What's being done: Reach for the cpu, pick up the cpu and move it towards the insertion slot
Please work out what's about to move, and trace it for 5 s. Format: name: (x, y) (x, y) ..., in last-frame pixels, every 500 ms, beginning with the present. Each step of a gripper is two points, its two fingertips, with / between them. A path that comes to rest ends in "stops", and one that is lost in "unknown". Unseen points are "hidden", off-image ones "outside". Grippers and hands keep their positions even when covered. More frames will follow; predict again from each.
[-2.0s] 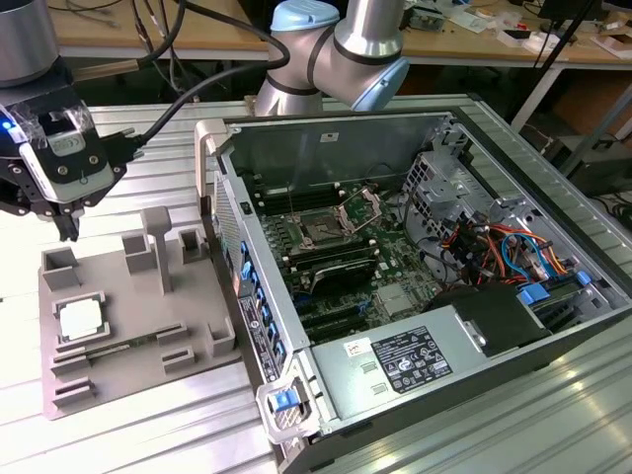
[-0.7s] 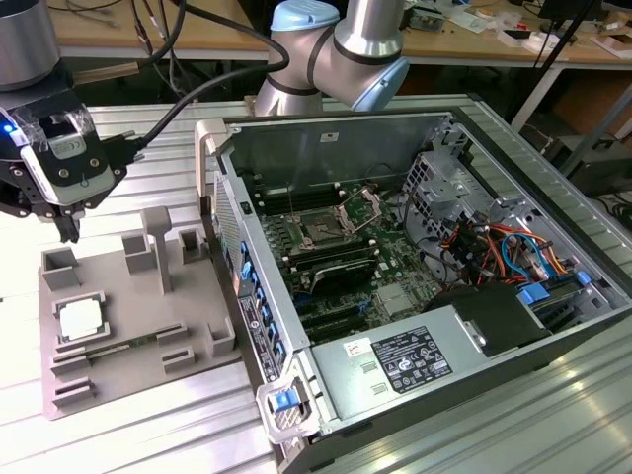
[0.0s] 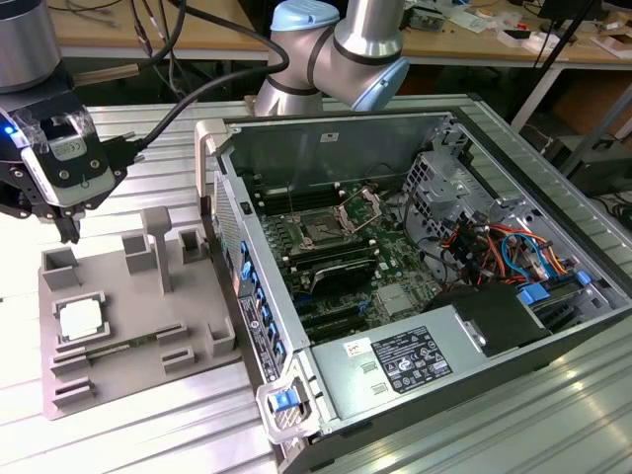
gripper: (76, 232)/(75, 232) (76, 232)/(75, 233) (76, 233)/(76, 233) (76, 234)/(76, 234) (77, 235)/(76, 235) (77, 235)/(76, 235) (77, 236)/(77, 236) (79, 239)/(78, 239) (79, 240)/(78, 240) (80, 242)/(79, 242) (81, 247)/(81, 247)

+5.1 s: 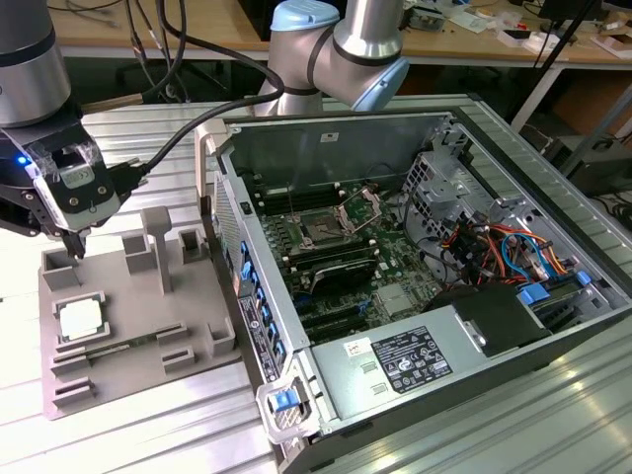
gripper: (81, 247)/(81, 247) (81, 247)/(81, 248) (69, 254)/(68, 254) (67, 255)/(67, 255) (66, 257)/(66, 257) (66, 258)/(65, 258) (66, 259)/(65, 260) stops

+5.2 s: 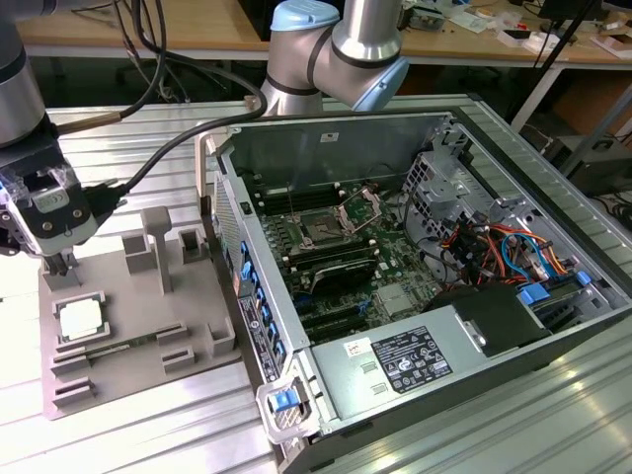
gripper: (64, 264)/(64, 264) (64, 266)/(64, 266) (64, 267)/(64, 267) (64, 268)/(63, 268) (64, 269)/(63, 270) (64, 270)/(63, 271) (64, 272)/(63, 272) (63, 273)/(63, 273) stops

